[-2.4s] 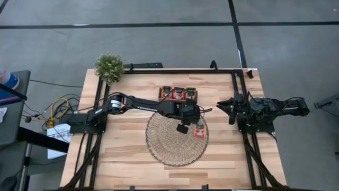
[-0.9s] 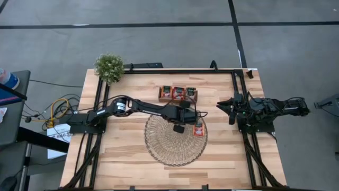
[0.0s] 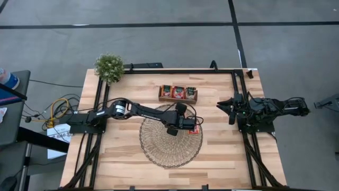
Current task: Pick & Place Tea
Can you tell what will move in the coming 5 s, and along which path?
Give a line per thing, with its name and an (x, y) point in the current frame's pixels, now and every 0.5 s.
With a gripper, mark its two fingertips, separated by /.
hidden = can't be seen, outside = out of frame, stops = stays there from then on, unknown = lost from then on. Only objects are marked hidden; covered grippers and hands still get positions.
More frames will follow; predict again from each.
robot's left gripper: (179, 115)/(178, 119) (181, 112)/(180, 116) (166, 112)/(167, 116) (161, 97)/(163, 101) (151, 76)/(153, 79) (142, 63)/(144, 67) (144, 76)/(145, 80) (139, 90)/(141, 93) (143, 100)/(145, 103) (143, 105)/(145, 108) (143, 105)/(145, 108)
robot's right gripper: (216, 106)/(217, 104) (216, 105)/(217, 103) (212, 110)/(212, 108) (203, 111)/(204, 108) (192, 116)/(193, 114) (180, 115)/(181, 113) (179, 112)/(180, 110) (179, 114)/(181, 111) (181, 114)/(185, 109) (182, 119)/(186, 114) (182, 119)/(186, 115)

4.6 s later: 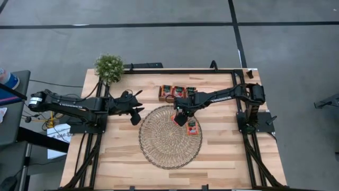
orange tea packet: (179, 118) (179, 117) (179, 117) (179, 117) (178, 115) (174, 113) (168, 109) (163, 107) stops
robot's left gripper: (143, 105)/(145, 108) (143, 105)/(145, 108) (144, 106)/(145, 109) (144, 106)/(145, 109) (144, 105)/(146, 109) (145, 107)/(146, 111) (151, 104)/(152, 108) (152, 101)/(153, 105) (160, 101)/(161, 106) (163, 101)/(164, 106) (165, 104)/(165, 104)
robot's right gripper: (182, 119)/(186, 114) (182, 120)/(186, 116) (184, 119)/(185, 117) (186, 117)/(186, 117) (186, 117)/(186, 117) (183, 113)/(183, 113) (176, 109)/(176, 109) (170, 105)/(170, 105) stops

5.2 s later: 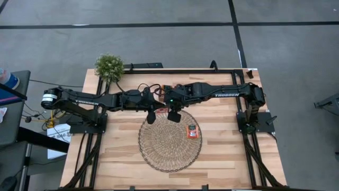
orange tea packet: (163, 108) (163, 109) (164, 103) (166, 95) (169, 89) stops
robot's left gripper: (165, 105)/(165, 105) (165, 104)/(165, 104) (165, 101)/(165, 101) (166, 87)/(166, 87) (169, 82)/(169, 82) (168, 82)/(168, 82) stops
robot's right gripper: (171, 106)/(171, 106) (171, 106)/(171, 106) (182, 102)/(183, 96) (194, 96)/(196, 91) (204, 101)/(205, 97) (206, 100)/(208, 97) (206, 101)/(207, 98) (212, 99)/(213, 96) stops

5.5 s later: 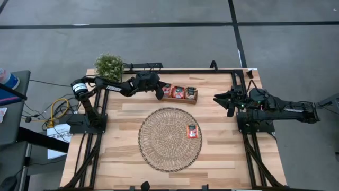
robot's left gripper: (167, 83)/(167, 83) (167, 84)/(167, 84) (166, 83)/(166, 83) (166, 83)/(167, 84) (167, 80)/(169, 84) (169, 116)/(168, 121) (162, 124)/(164, 129) (161, 126)/(163, 132) (158, 126)/(160, 131) (155, 126)/(157, 132) (153, 125)/(155, 131)
robot's right gripper: (213, 99)/(214, 96) (213, 99)/(214, 96) (213, 99)/(214, 96) (213, 99)/(214, 96) (213, 99)/(214, 96) (213, 100)/(213, 97) (206, 117)/(206, 114) (200, 129)/(200, 126) (195, 130)/(194, 125) stops

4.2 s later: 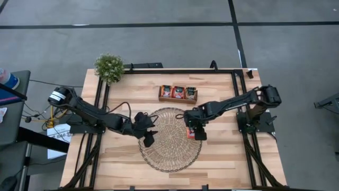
orange tea packet: (192, 132) (192, 132) (192, 132) (192, 132) (188, 128) (175, 118) (173, 119) (171, 120) stops
robot's left gripper: (156, 126)/(159, 132) (153, 125)/(155, 131) (153, 125)/(155, 131) (153, 125)/(154, 131) (154, 125)/(156, 130) (161, 121)/(162, 126) (165, 114)/(167, 119) (166, 116)/(167, 122) (167, 115)/(168, 120) (171, 115)/(171, 121) (170, 116)/(171, 122)
robot's right gripper: (195, 132)/(194, 126) (193, 129)/(193, 123) (194, 129)/(193, 125) (194, 127)/(194, 126) (192, 121)/(192, 121) (179, 116)/(179, 116) (174, 121)/(174, 121) (174, 121)/(174, 121) (172, 121)/(172, 121) (173, 120)/(173, 120) (173, 119)/(173, 119)

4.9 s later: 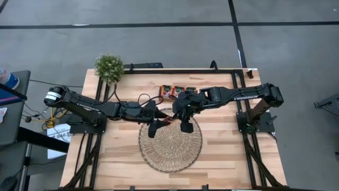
orange tea packet: (169, 119) (169, 119) (168, 120) (166, 120) (167, 117) (168, 110) (169, 100) (169, 91) stops
robot's left gripper: (170, 116)/(171, 122) (171, 113)/(171, 119) (171, 114)/(171, 118) (171, 116)/(171, 116) (171, 113)/(171, 113) (169, 103)/(169, 103) (161, 90)/(161, 90) (170, 83)/(170, 83) (167, 81)/(167, 81) stops
robot's right gripper: (173, 119)/(173, 119) (173, 119)/(173, 119) (173, 118)/(173, 118) (173, 118)/(173, 118) (176, 119)/(176, 117) (190, 112)/(190, 106) (202, 103)/(202, 100) (209, 101)/(209, 97) stops

